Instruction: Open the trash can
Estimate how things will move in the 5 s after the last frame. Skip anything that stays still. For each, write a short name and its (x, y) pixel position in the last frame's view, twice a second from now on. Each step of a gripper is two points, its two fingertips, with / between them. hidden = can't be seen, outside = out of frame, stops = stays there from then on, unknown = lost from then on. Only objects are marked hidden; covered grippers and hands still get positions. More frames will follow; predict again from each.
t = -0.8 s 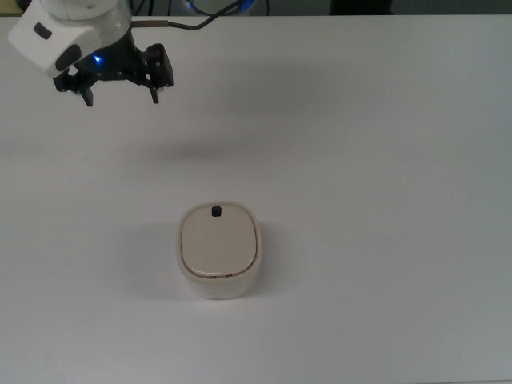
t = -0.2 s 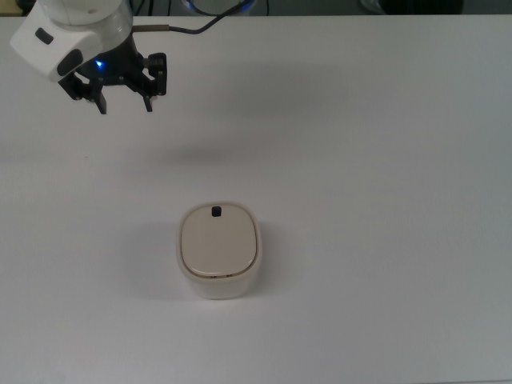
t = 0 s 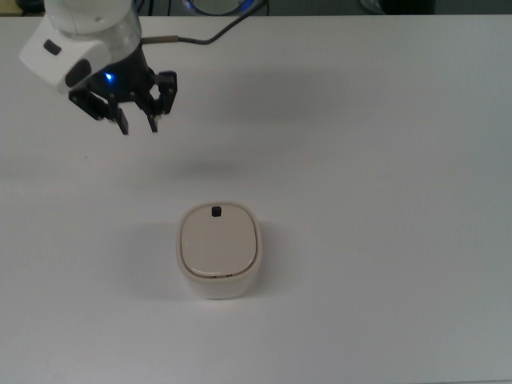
gripper: (126, 129)/(154, 127) (194, 205)/(195, 205) (245, 236)/(245, 236) (241, 236)/(242, 236) (239, 236)/(239, 235) (225, 234)/(226, 234) (170, 191)/(171, 191) (188, 204)/(188, 204) (189, 211)/(189, 211) (194, 212)/(195, 211) (202, 215)/(202, 215)

